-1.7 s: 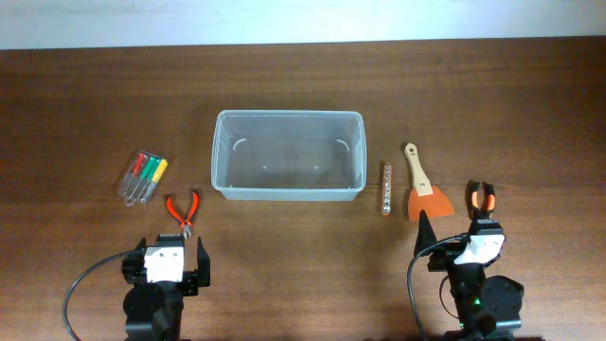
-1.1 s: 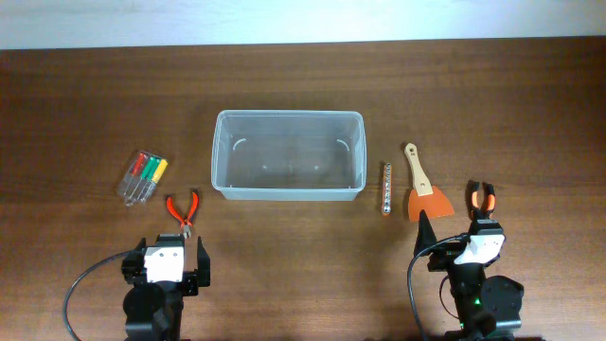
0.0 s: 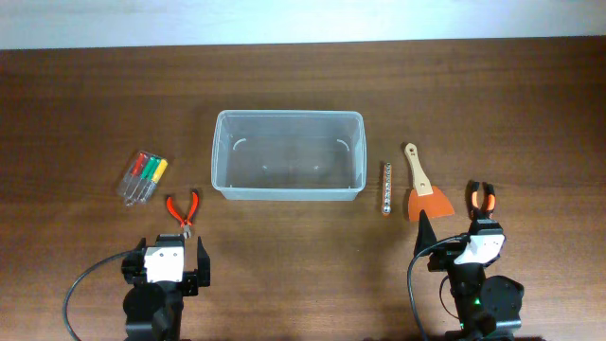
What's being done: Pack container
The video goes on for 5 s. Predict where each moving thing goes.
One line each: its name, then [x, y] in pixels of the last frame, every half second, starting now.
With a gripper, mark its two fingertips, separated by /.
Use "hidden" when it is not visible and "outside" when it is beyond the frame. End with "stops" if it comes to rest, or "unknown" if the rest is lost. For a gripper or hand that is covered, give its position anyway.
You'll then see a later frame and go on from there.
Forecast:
orange scraper with wooden handle: [427, 186] [427, 186] [427, 186] [427, 186] [427, 186] [427, 186] [427, 186] [427, 186] [417, 176] [393, 154] [369, 131]
robot's right gripper: [423, 212]/[472, 210] [432, 204]/[482, 204] [423, 148]/[474, 143] [406, 126]/[450, 117] [407, 141]/[436, 134] [411, 154]/[438, 148] [409, 175]/[435, 169] [414, 174]/[427, 171] [412, 174]/[417, 174] [421, 133]/[424, 133] [368, 102]/[371, 100]

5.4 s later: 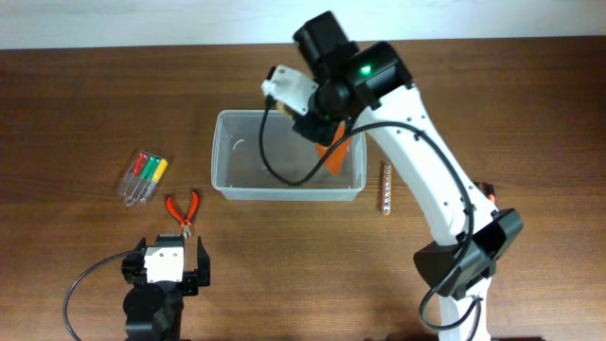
orange scraper with wooden handle: [317, 135] [306, 154] [303, 170] [300, 172] stops
robot's right gripper: [302, 126]/[303, 123] [290, 144]/[291, 141] [289, 166]/[290, 164] [285, 179]/[291, 157] [293, 147]/[320, 123] [388, 82]/[433, 83] [410, 116]/[455, 119] [403, 153]/[445, 156] [374, 158]/[415, 157] [381, 140]/[424, 137] [388, 170]/[431, 168]

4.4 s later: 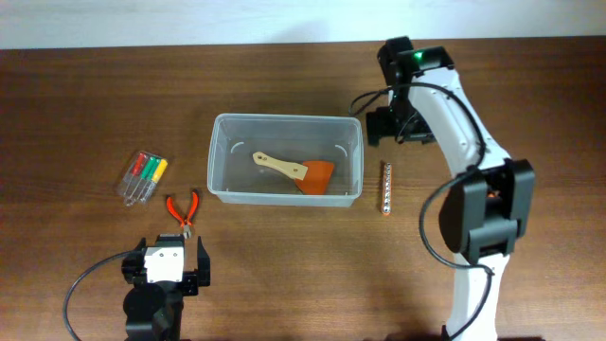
orange socket rail: [386, 189] [386, 189] [386, 189] [386, 189] [387, 189] [388, 189] [396, 180] [404, 132] [354, 124] [301, 144] [289, 155]
robot's right gripper: [378, 144]/[420, 142] [388, 167]/[431, 164] [385, 176]/[425, 177] [377, 176]/[415, 180] [374, 190]/[409, 192] [387, 191]/[394, 191] [399, 190]/[401, 190] [402, 127]/[403, 127] [344, 126]/[344, 126] [300, 144]/[300, 143] [293, 159]/[293, 158]

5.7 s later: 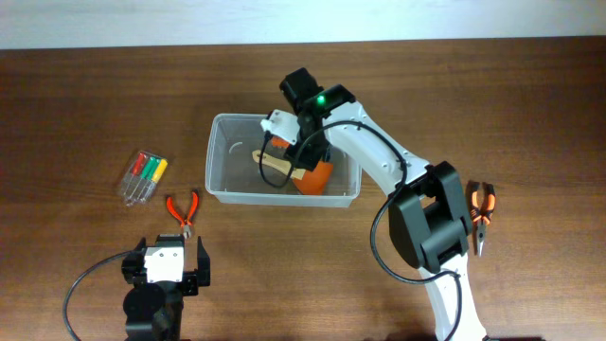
orange and black long-nose pliers: [482, 216] hidden [482, 216] [482, 216] [482, 216] [480, 217] [478, 217] [490, 187] [425, 152] [319, 139] [299, 159]
robot's right gripper: [296, 165]/[304, 149] [350, 130]/[372, 120] [455, 134]/[484, 139] [451, 191]/[477, 196] [455, 195]/[479, 200] [460, 200]/[473, 203] [468, 203]/[471, 203] [478, 185]/[478, 185] [424, 103]/[424, 103] [292, 131]/[293, 131] [283, 160]/[283, 159]

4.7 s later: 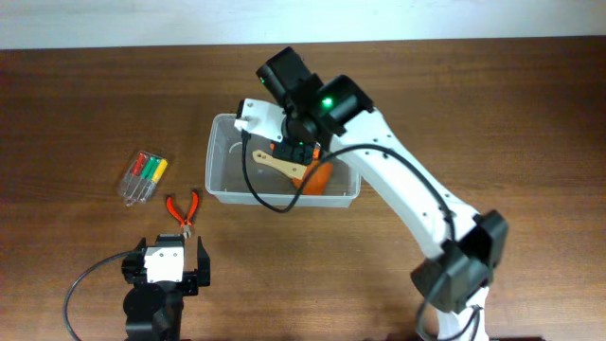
orange and black long-nose pliers: [305, 152] [295, 164] [298, 170] stops
robot's left gripper: [146, 240]/[197, 239] [146, 240]/[197, 239] [146, 240]/[197, 239] [146, 240]/[197, 239] [146, 240]/[197, 239] [146, 240]/[197, 239] [151, 237]/[201, 237] [145, 208]/[199, 214] [163, 190]/[199, 194] [144, 209]/[175, 202] [153, 208]/[182, 201]
robot's right gripper: [283, 141]/[283, 141] [283, 170]/[284, 170] [280, 179]/[282, 168] [283, 147]/[303, 117] [494, 86]/[543, 97] [549, 101]/[593, 125] stops

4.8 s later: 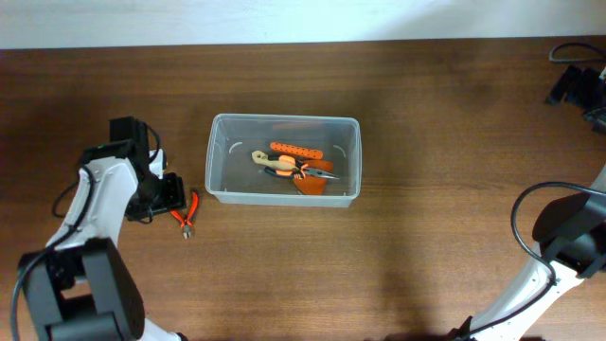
small red cutting pliers: [184, 213] [184, 213] [184, 213] [186, 209] [190, 203] [198, 163] [224, 140] [267, 149] [275, 166] [281, 174] [287, 179]
robot's left gripper: [153, 214]/[182, 206] [157, 201]/[184, 193] [164, 214]/[189, 203] [170, 213]/[182, 207] [181, 200]/[182, 200] [151, 140]/[152, 140] [211, 125]/[213, 125] [266, 125]/[267, 126] [272, 151]/[273, 152] [278, 156]/[279, 157] [288, 158]/[292, 164]

